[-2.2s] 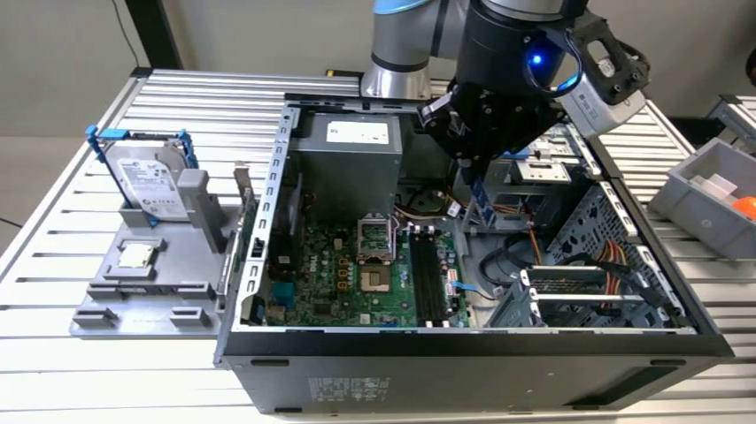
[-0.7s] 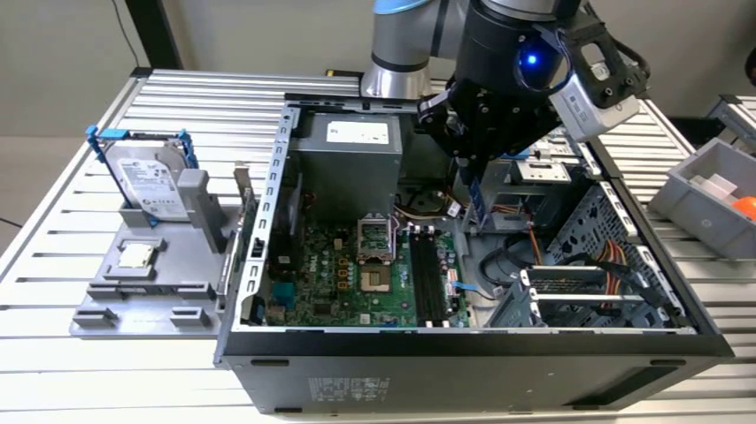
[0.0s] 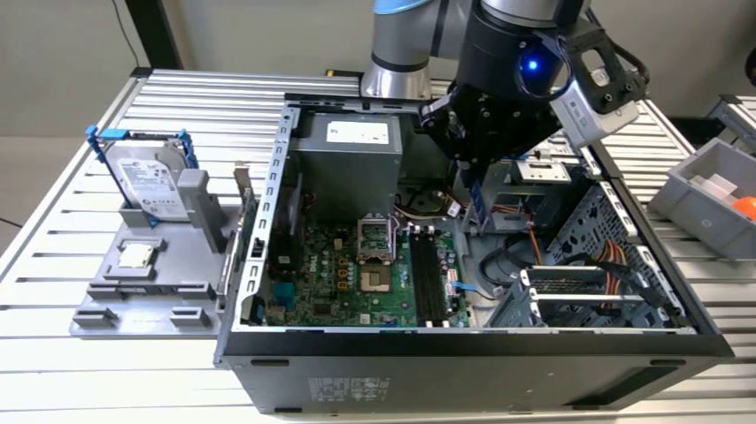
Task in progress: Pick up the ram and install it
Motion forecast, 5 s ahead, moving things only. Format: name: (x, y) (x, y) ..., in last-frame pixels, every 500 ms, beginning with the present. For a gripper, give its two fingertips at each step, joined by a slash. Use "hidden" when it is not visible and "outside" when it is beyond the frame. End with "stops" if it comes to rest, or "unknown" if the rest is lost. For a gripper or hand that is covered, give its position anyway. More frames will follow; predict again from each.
RAM stick: (471, 185) (471, 188) (471, 191) (470, 193) (469, 196) (468, 199) (467, 203) (466, 206) (465, 208) (464, 212) (463, 214)
gripper: (471, 182)/(471, 182) (471, 185)/(471, 185) (470, 188)/(470, 188) (469, 192)/(469, 192) (468, 195)/(468, 195) (467, 198)/(467, 198) (466, 200)/(466, 200) (465, 202)/(465, 202) (464, 204)/(464, 204) stops

